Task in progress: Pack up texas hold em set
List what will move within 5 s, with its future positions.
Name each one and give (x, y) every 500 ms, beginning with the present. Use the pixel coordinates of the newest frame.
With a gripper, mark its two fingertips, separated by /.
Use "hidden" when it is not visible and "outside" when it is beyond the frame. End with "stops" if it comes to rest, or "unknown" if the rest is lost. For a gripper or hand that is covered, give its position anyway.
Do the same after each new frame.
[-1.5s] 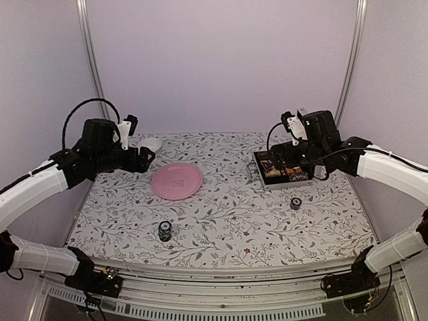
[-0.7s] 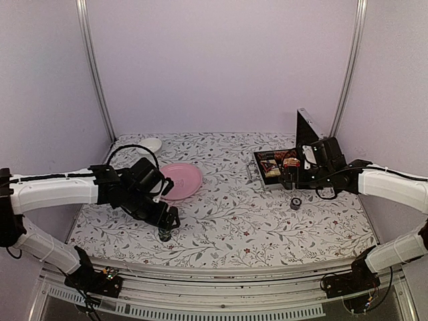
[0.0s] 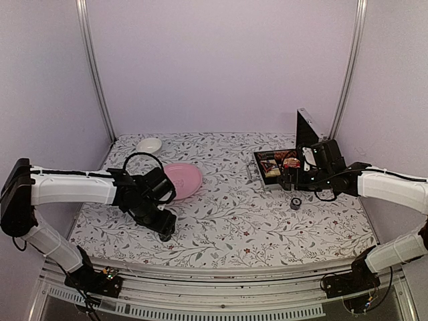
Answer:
robot's left gripper: (156, 225)/(173, 231) (158, 226)/(172, 232) (161, 228)/(170, 232) (162, 224)/(172, 228) (190, 211)/(198, 217) (213, 221)/(219, 229) (215, 221)/(221, 229) (215, 222)/(220, 230) (214, 220)/(220, 229) (213, 219)/(218, 228) (209, 198)/(222, 220)
robot's right gripper: (278, 179)/(300, 181) (278, 179)/(300, 181) (278, 179)/(300, 181) (275, 176)/(296, 181) (265, 187)/(276, 201) (237, 207)/(244, 225) (224, 210)/(228, 227) (214, 215)/(217, 227) (213, 218)/(214, 225) (212, 220)/(213, 224) (226, 206)/(228, 210)

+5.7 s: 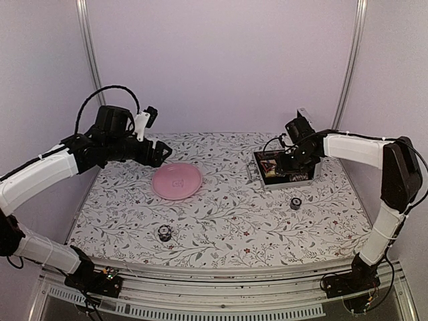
robot's left gripper: (148, 143)/(170, 151) (143, 150)/(166, 161) (144, 150)/(166, 160) (144, 150)/(167, 160) (145, 150)/(167, 161) (145, 150)/(167, 161) (142, 146)/(165, 157) (151, 180)/(174, 188) (155, 218)/(180, 224) (154, 229)/(174, 235) (156, 231)/(171, 237)
robot's right gripper: (278, 170)/(283, 170) (284, 172)/(289, 172) (287, 174)/(292, 173) (290, 173)/(295, 172) (290, 174)/(296, 172) (290, 174)/(299, 172) (287, 166)/(301, 164) (282, 157)/(298, 157) (280, 165)/(296, 166) (278, 166)/(292, 168) (276, 167)/(291, 169)

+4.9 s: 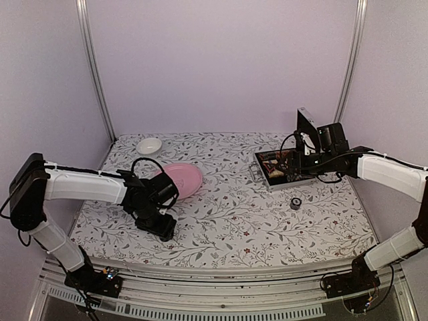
stack of dark poker chips: hidden hidden hidden hidden hidden hidden hidden hidden hidden (208, 223) (226, 203)
robot's left gripper: (155, 231)/(172, 237) (157, 232)/(171, 238) (159, 233)/(169, 237) (165, 226)/(174, 231) (185, 214)/(193, 220) (191, 220)/(199, 226) (194, 221)/(201, 228) (200, 221)/(207, 229) (199, 223)/(206, 231) (196, 218)/(208, 234) (176, 188)/(191, 205)
robot's right gripper: (276, 167)/(291, 169) (275, 169)/(289, 171) (274, 168)/(288, 171) (252, 178)/(264, 183) (226, 208)/(234, 219) (207, 214)/(211, 229) (201, 212)/(204, 227) (197, 215)/(200, 228) (197, 219)/(198, 225) (199, 221)/(200, 226) (219, 200)/(222, 205)

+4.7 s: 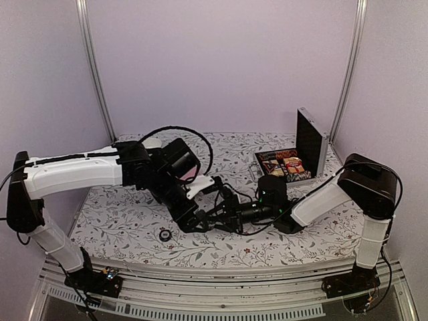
stack of dark poker chips: (208, 223) (238, 190) hidden hidden hidden hidden (294, 179) (294, 179) (294, 179) hidden hidden
robot's left gripper: (194, 211)/(207, 231) (144, 155)/(164, 162) (120, 139)/(141, 142) (121, 140)/(142, 143) (122, 140)/(143, 144) (123, 141)/(144, 145) (123, 141)/(144, 145) (124, 142)/(144, 145) (150, 188)/(169, 194) (156, 222)/(176, 229) (159, 231)/(175, 238)
robot's right gripper: (205, 218)/(206, 223) (246, 179)/(250, 183) (276, 171)/(281, 172) (281, 174)/(287, 173) (283, 175)/(289, 174) (282, 175)/(290, 173) (284, 175)/(294, 171) (281, 174)/(296, 169) (277, 158)/(293, 155) (274, 173)/(290, 172) (272, 173)/(288, 172)

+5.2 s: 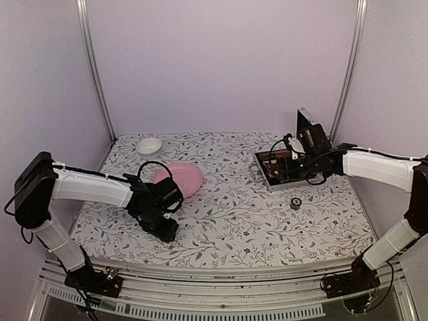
robot's left gripper: (160, 232)/(173, 239) (160, 234)/(171, 240) (161, 234)/(170, 239) (168, 224)/(177, 229) (196, 219)/(203, 226) (200, 223)/(207, 231) (201, 223)/(207, 231) (168, 204)/(187, 216) (157, 207)/(178, 215) stops
robot's right gripper: (272, 173)/(288, 172) (272, 174)/(288, 173) (272, 173)/(288, 173) (254, 184)/(267, 188) (220, 209)/(231, 218) (207, 215)/(214, 223) (202, 225)/(203, 225) (248, 182)/(249, 182) (280, 173)/(281, 172) (283, 174)/(284, 174) (284, 173)/(290, 172)

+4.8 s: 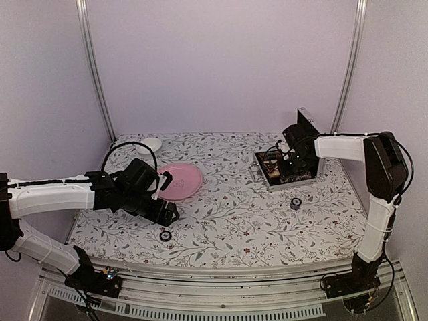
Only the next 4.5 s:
robot's left gripper: (156, 208)/(178, 217) (155, 211)/(176, 219) (152, 229)/(171, 235) (157, 233)/(173, 239) (160, 234)/(170, 239) (162, 234)/(171, 238) (172, 224)/(181, 227) (189, 219)/(197, 223) (195, 220)/(203, 224) (198, 220)/(205, 225)
robot's right gripper: (282, 174)/(285, 173) (283, 174)/(291, 171) (275, 158)/(287, 157) (271, 166)/(284, 165) (271, 165)/(283, 164) (270, 165)/(283, 165) (249, 181)/(259, 185) (215, 209)/(223, 216) (203, 212)/(210, 220) (199, 221)/(201, 223)

